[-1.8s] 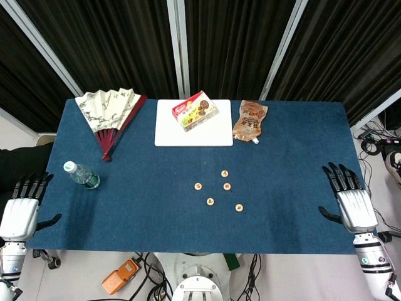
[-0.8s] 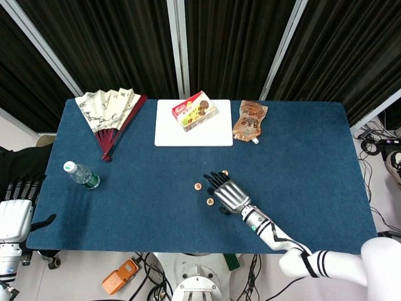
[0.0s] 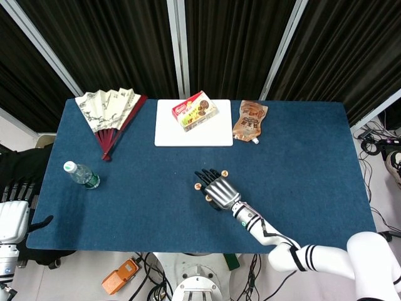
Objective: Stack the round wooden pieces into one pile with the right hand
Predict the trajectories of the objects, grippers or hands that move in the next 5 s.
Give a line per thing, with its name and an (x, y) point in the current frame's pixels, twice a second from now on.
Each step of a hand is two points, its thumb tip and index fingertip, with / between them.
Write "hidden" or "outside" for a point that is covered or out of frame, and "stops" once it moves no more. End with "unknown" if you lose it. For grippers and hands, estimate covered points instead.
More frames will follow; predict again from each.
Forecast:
round wooden piece: (209, 198) (200, 186) stops
round wooden piece: hidden hidden (227, 186) hidden hidden (227, 186) (226, 186) (217, 185) (200, 183) stops
right robot hand: (211, 203)/(203, 191) (203, 191)/(195, 178) (199, 191)/(191, 177) (203, 189)/(194, 175) (211, 189)/(201, 173) (232, 193)/(222, 177) (229, 192)/(222, 178) (219, 190)/(212, 178) (203, 189)/(196, 177) (201, 189)/(194, 176) (201, 189)/(192, 176)

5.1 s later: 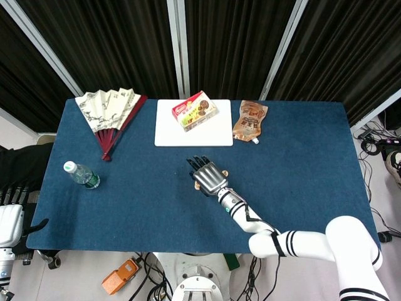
round wooden piece: (224, 174) hidden hidden (224, 174) (210, 179) (200, 182) stops
right robot hand: (201, 189)/(192, 176) (212, 182)/(203, 167) (222, 180)/(214, 166) (225, 179)/(220, 166) (212, 184)/(205, 171) (203, 187)/(196, 175) (200, 188)/(193, 175) (201, 187)/(192, 173) (219, 191)/(209, 172) (240, 207)/(232, 188) (245, 214)/(238, 198)

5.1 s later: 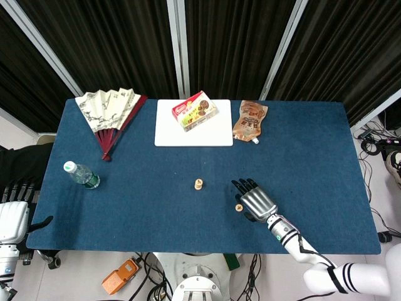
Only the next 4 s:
round wooden piece: (239, 208) (238, 207) (232, 201) (205, 186) (200, 182) stops
right robot hand: (244, 214)/(237, 199) (240, 212)/(234, 199) (234, 207)/(228, 194) (206, 191)/(200, 178) (202, 187)/(195, 174) (202, 187)/(194, 174) (202, 187)/(194, 173) (206, 184)/(197, 168) (275, 186)/(271, 145)

